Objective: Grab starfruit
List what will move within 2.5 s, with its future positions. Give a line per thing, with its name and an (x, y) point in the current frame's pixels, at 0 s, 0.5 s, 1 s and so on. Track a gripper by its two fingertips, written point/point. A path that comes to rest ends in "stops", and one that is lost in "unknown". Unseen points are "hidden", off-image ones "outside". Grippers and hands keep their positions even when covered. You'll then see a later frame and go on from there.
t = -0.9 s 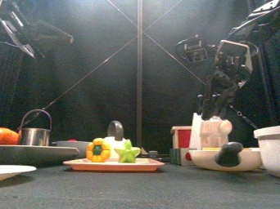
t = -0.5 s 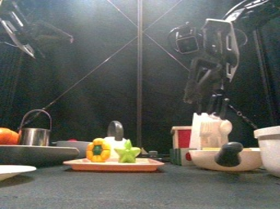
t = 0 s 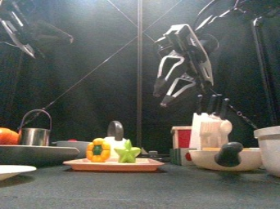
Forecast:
green starfruit: (127, 153) (127, 153) (127, 153) (127, 151) (127, 149) (127, 146)
right gripper: (156, 96)/(163, 106) (140, 115)/(158, 130) (126, 135)/(152, 151) (121, 142)/(146, 156) (120, 141)/(142, 152) (120, 140)/(138, 147)

